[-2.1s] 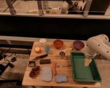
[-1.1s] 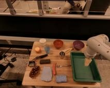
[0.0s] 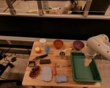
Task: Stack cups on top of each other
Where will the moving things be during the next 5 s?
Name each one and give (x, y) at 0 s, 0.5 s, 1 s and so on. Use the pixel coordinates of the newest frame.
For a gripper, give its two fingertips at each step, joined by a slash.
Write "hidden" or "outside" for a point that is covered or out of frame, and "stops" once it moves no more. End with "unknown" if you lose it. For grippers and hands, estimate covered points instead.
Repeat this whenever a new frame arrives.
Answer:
robot's right gripper: (86, 65)/(82, 52) (86, 65)/(82, 52) (86, 65)/(82, 52) (85, 65)/(82, 52) (83, 63)/(79, 51) (78, 62)/(73, 50) (72, 63)/(66, 52) (68, 61)/(62, 51) (66, 60)/(61, 50) (65, 61)/(60, 51) (65, 62)/(59, 53)

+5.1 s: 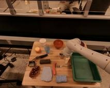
shiny metal cup: (62, 55) (62, 55) (62, 55) (62, 55) (62, 55) (62, 55) (61, 55) (61, 55) (60, 55) (59, 53) (57, 49)
robot's right gripper: (65, 63)/(59, 53) (65, 63)/(59, 53) (64, 62)/(59, 52) (65, 62)/(60, 52) (65, 62)/(60, 53) (64, 62)/(60, 54) (63, 61)/(60, 55) (62, 60)/(60, 56) (61, 58)/(61, 57) (60, 55)/(60, 55) (58, 52)/(58, 51)

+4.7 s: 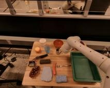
shiny metal cup: (59, 51) (56, 47) (51, 46) (47, 46) (46, 46) (46, 46) stops
robot's right gripper: (59, 54)/(59, 53) (56, 50)/(56, 49) (52, 48)/(51, 48) (48, 49)/(47, 48) (46, 49)/(46, 49) (47, 48)/(47, 48) (48, 49)/(47, 48) (47, 49)/(47, 49) (47, 48)/(47, 48) stops

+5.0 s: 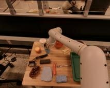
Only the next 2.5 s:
robot's right gripper: (48, 48)/(47, 48) (48, 48)/(47, 48) (48, 48)/(47, 48) (48, 48)/(47, 48) (50, 50)/(45, 47) (52, 51)/(43, 45)

